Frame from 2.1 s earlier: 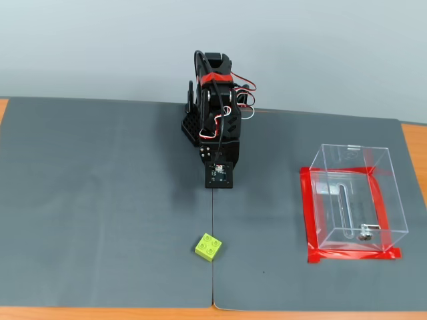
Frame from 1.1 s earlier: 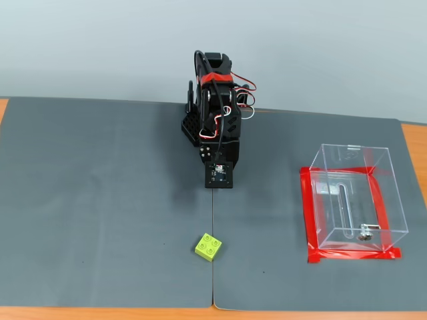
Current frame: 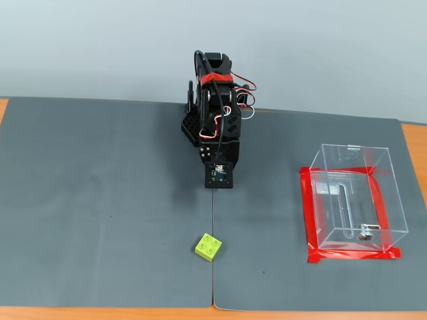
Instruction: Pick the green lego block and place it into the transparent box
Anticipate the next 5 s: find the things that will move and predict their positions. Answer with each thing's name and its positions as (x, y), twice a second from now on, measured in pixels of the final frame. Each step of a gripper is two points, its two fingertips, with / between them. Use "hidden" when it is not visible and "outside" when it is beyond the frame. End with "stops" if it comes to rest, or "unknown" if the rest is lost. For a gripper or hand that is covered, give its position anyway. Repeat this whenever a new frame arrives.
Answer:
gripper: (214, 189)/(214, 189) (214, 189)/(214, 189) (215, 189)/(215, 189) (214, 188)/(214, 188) (218, 197)/(218, 197) (222, 216)/(222, 216) (222, 229)/(221, 235) (221, 231)/(218, 252) (222, 244)/(219, 265) (220, 250)/(218, 272) (219, 249)/(216, 271)

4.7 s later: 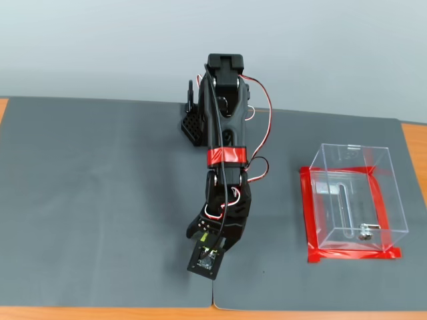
green lego block: (208, 247) (208, 247) (218, 242) (228, 236) (254, 228) (333, 201) (373, 176) (370, 184) (354, 202) (359, 216) (366, 223)
gripper: (220, 249)/(217, 271) (219, 249)/(216, 270) (218, 249)/(217, 259) (216, 250)/(216, 259) (253, 237)/(260, 240) (344, 203)/(356, 203) (373, 177)/(385, 174) (370, 180)/(382, 179) (369, 182)/(388, 181) (374, 176)/(390, 174) (363, 168)/(364, 168)

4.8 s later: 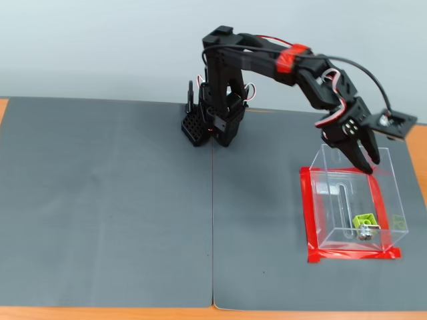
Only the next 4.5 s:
gripper: (374, 171)/(381, 169) (326, 165)/(327, 165) (246, 159)/(246, 159) (220, 172)/(220, 172) (215, 199)/(215, 199) (218, 199)/(218, 199) (216, 189)/(216, 189) stops

